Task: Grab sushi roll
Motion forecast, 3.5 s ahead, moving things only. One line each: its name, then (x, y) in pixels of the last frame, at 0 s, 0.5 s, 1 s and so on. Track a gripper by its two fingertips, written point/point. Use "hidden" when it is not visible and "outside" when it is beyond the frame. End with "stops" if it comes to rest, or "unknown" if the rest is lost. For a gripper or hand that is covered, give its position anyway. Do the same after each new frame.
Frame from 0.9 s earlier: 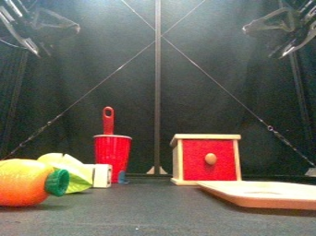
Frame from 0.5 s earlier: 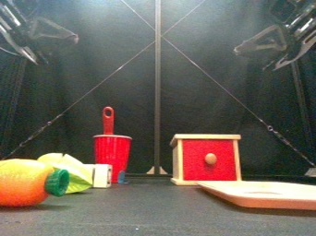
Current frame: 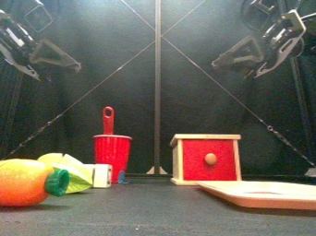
left gripper: (80, 66)/(78, 69) (77, 83)/(75, 86) (75, 105)/(73, 107) (74, 135)/(76, 135) (70, 158)/(78, 157) (63, 169)/(76, 167) (62, 174)/(74, 172) (68, 174)/(74, 172)
right gripper: (212, 64)/(214, 67) (185, 81)/(187, 84) (181, 84)/(183, 87) (180, 86)/(182, 89) (195, 76)/(197, 80) (207, 71)/(209, 76) stops

